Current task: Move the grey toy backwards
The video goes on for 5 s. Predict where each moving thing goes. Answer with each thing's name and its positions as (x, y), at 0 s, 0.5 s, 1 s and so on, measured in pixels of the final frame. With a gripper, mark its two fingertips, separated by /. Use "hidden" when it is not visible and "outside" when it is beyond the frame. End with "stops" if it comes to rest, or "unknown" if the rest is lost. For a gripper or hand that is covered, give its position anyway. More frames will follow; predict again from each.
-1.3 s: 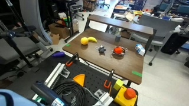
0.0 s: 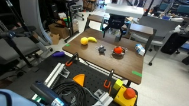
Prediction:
grey plush toy: (102, 50) (102, 50) (102, 50) (104, 49) (105, 45) (106, 35) (107, 30) hidden hidden hidden hidden
gripper: (119, 40)/(105, 38) (110, 50)/(99, 49) (109, 50)/(99, 50) (107, 50)/(102, 50) (106, 49)/(104, 49) (107, 37)/(106, 37) (107, 29)/(106, 29) (108, 36)/(107, 36) (109, 38)/(108, 38) (109, 38)/(108, 38) (111, 40)/(105, 40)

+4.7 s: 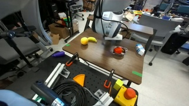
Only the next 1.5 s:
gripper: (110, 39)/(107, 39) (111, 40)/(103, 40) (113, 42)/(104, 43) (123, 41)/(112, 42)

